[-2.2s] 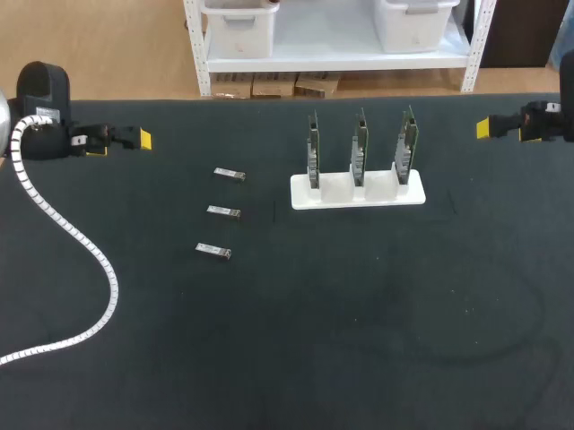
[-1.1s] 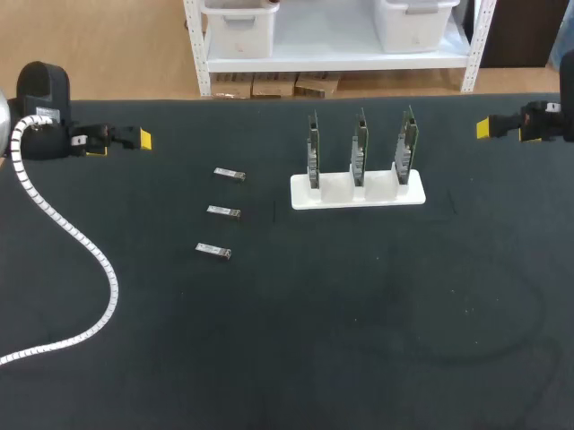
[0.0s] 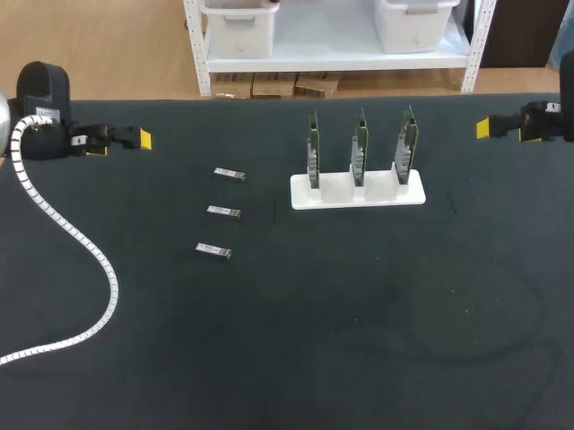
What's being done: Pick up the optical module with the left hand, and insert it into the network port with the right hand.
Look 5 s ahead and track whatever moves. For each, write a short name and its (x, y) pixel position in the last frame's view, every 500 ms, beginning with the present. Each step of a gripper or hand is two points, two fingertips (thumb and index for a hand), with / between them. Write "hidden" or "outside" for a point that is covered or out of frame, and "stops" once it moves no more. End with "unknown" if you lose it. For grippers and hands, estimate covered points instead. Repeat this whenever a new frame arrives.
robot's left gripper: (105, 149)/(146, 144) (122, 151)/(156, 167) (138, 160)/(160, 193) (140, 158)/(161, 188) (152, 180)/(162, 220) (189, 203)/(180, 249) (200, 229)/(191, 271) (209, 227)/(192, 264) (215, 226)/(199, 269) (213, 227)/(197, 272) (220, 234)/(192, 278)

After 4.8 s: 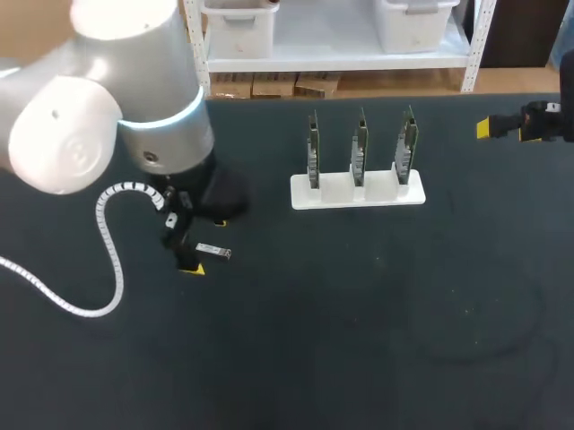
silver optical module: (213, 251) (213, 251) (213, 251) (213, 251) (213, 251) (213, 251) (214, 250) (229, 233) (238, 210) (237, 201) (246, 171)
robot's left gripper: (219, 225)/(199, 270) (213, 229)/(189, 273) (211, 228)/(194, 270) (215, 227)/(201, 268) (206, 227)/(193, 267) (208, 226)/(194, 265) (202, 241)/(197, 256) (215, 236)/(213, 242) (226, 213)/(224, 219) (230, 204)/(228, 210) (229, 204)/(227, 211)

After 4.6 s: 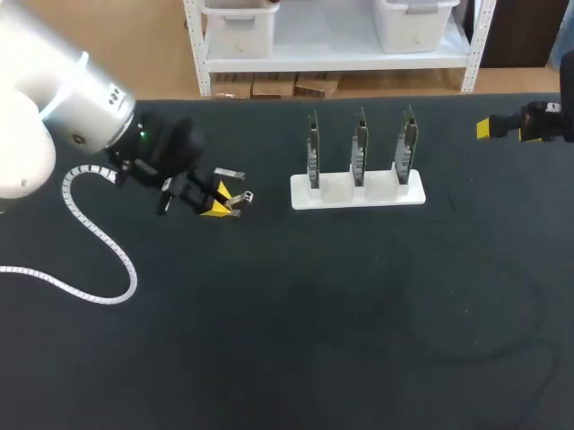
silver optical module: (237, 200) (248, 164) (259, 128) (272, 97) (294, 87) (309, 84) (313, 90) (317, 93) stops
robot's left gripper: (229, 204)/(227, 211) (229, 204)/(227, 211) (233, 194)/(231, 200) (267, 102)/(267, 109) (296, 93)/(296, 100) (307, 97)/(308, 103) (312, 105)/(313, 110) (317, 107)/(318, 113) stops

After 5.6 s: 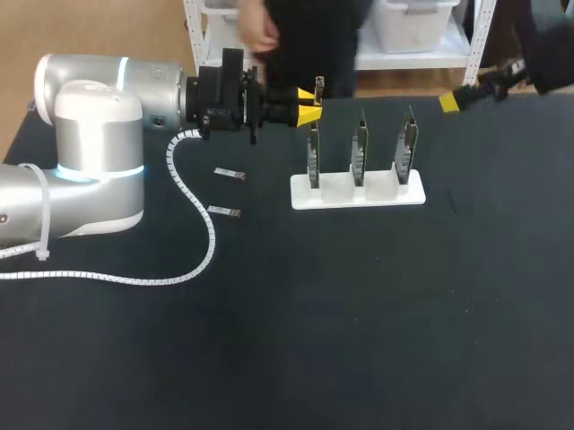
human hand: (255, 47)/(274, 45) (106, 20)/(126, 20) (29, 36)/(44, 38) outside outside outside outside outside outside outside outside
robot's right gripper: (446, 104)/(479, 83) (406, 96)/(426, 61) (369, 95)/(381, 64) (373, 92)/(378, 66) (368, 95)/(368, 65) (367, 95)/(357, 58) (335, 106)/(330, 66) (333, 102)/(325, 61) (317, 101)/(309, 62) (315, 101)/(306, 64) (313, 92)/(308, 72)

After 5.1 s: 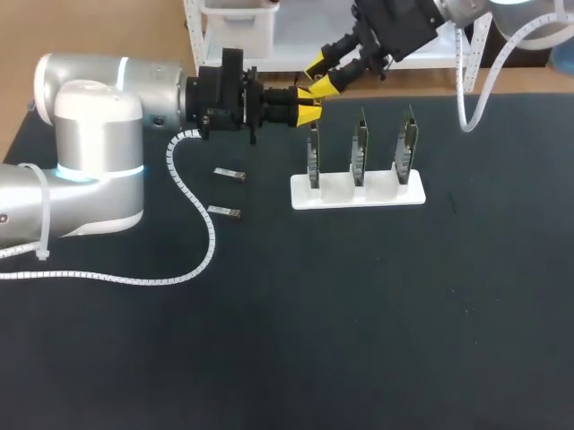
silver optical module: (319, 92) (318, 92) (317, 92) (317, 92) (317, 92) (317, 92) (317, 92) (315, 99) (313, 110) stops
robot's left gripper: (319, 104)/(319, 109) (319, 103)/(319, 109) (319, 89)/(321, 124) (319, 88)/(320, 132) (304, 80)/(303, 123) (293, 80)/(292, 122) (278, 76)/(278, 119) stops
robot's right gripper: (312, 90)/(309, 74) (311, 85)/(310, 79) (311, 85)/(310, 79) (311, 85)/(310, 79) (311, 85)/(310, 79) (311, 85)/(310, 79) (311, 85)/(310, 79) (311, 92)/(309, 86) (310, 104)/(309, 99) (306, 104)/(304, 98) (306, 107)/(304, 101)

